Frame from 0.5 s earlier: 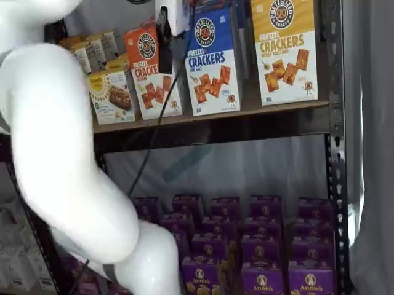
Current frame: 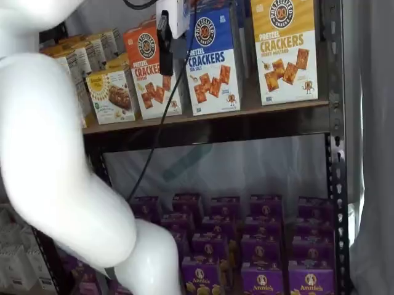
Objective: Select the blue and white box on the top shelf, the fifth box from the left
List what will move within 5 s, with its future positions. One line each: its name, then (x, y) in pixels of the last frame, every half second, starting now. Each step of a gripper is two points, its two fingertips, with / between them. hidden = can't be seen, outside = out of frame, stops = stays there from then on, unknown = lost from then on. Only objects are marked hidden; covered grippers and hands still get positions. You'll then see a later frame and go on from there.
black robot gripper: (166, 76)/(170, 72) (170, 57)/(173, 54) (173, 39)/(177, 36) (180, 27)/(184, 24) (191, 26)/(195, 23) (197, 29)/(201, 26) (200, 34)/(203, 30) (202, 40)/(205, 34) (202, 42)/(206, 36) (202, 45)/(205, 39) (202, 48)/(205, 41)

